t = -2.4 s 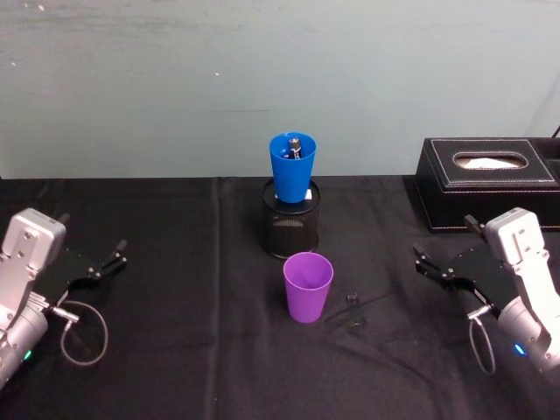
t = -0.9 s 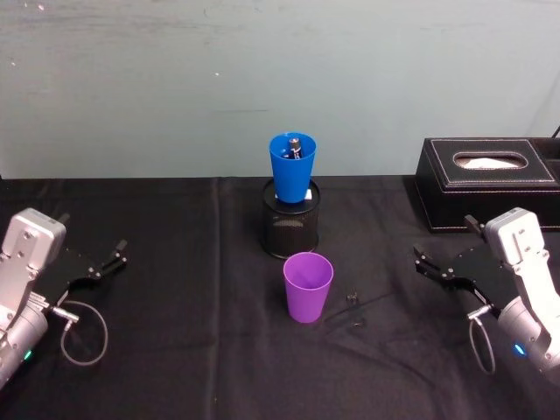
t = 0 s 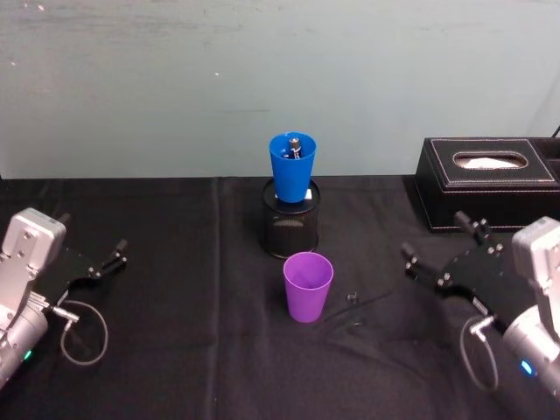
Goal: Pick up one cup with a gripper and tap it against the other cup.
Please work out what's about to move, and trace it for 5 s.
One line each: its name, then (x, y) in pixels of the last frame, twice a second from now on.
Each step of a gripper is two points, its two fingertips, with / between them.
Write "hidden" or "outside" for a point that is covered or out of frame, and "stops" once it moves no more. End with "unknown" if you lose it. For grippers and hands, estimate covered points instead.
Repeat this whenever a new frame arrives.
purple plastic cup: (307, 286) (307, 286) (307, 286) (307, 286) (307, 286) (307, 283) (307, 276) (304, 256) (297, 214) stops
robot's right gripper: (405, 248)/(456, 218) (348, 305)/(390, 268) (314, 310)/(354, 274) (297, 297)/(335, 264) (282, 291)/(320, 258) (280, 289)/(317, 256) (284, 284)/(312, 259) (280, 255)/(309, 230) (271, 212)/(300, 186) stops

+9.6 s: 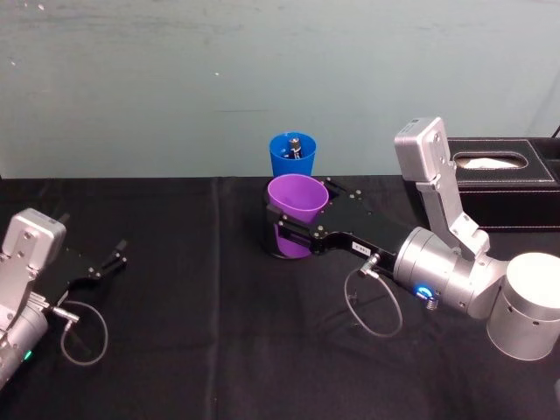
purple plastic cup: (297, 214) (297, 214) (299, 220) (304, 229) (304, 227) (296, 209) (297, 198) (298, 186) (298, 173) (297, 166) (297, 165)
robot's right gripper: (271, 212)/(300, 185) (271, 212)/(300, 185) (271, 212)/(300, 185) (276, 216)/(305, 190) (279, 226)/(309, 204) (272, 206)/(301, 184) (270, 196)/(299, 174) (274, 182)/(303, 161) (274, 168)/(304, 149) (274, 158)/(303, 140) (273, 159)/(303, 140)

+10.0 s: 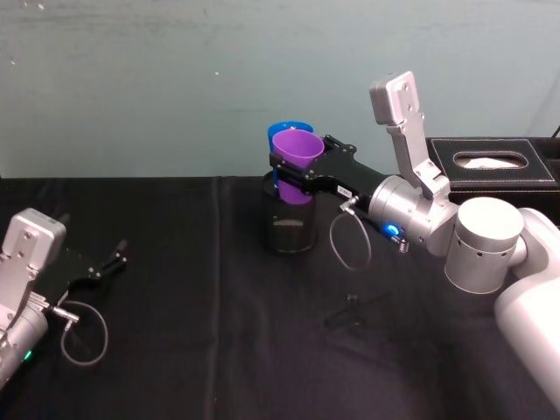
purple plastic cup: (297, 165) (297, 165) (297, 165) (297, 165) (297, 165) (297, 165) (298, 182) (301, 211) (302, 271) (309, 291) (310, 294)
robot's right gripper: (273, 159)/(303, 141) (273, 159)/(303, 141) (273, 159)/(303, 141) (273, 159)/(303, 141) (273, 159)/(303, 141) (273, 159)/(303, 141) (274, 162)/(304, 142) (277, 209)/(306, 185) (277, 269)/(306, 243) (285, 289)/(314, 264) (286, 290)/(316, 266)

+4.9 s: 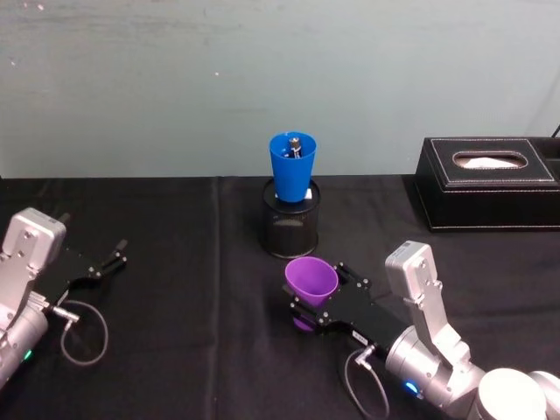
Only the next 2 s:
robot's right gripper: (286, 291)/(316, 266) (282, 294)/(321, 262) (279, 282)/(320, 248) (343, 230)/(395, 210) (403, 242)/(458, 237)

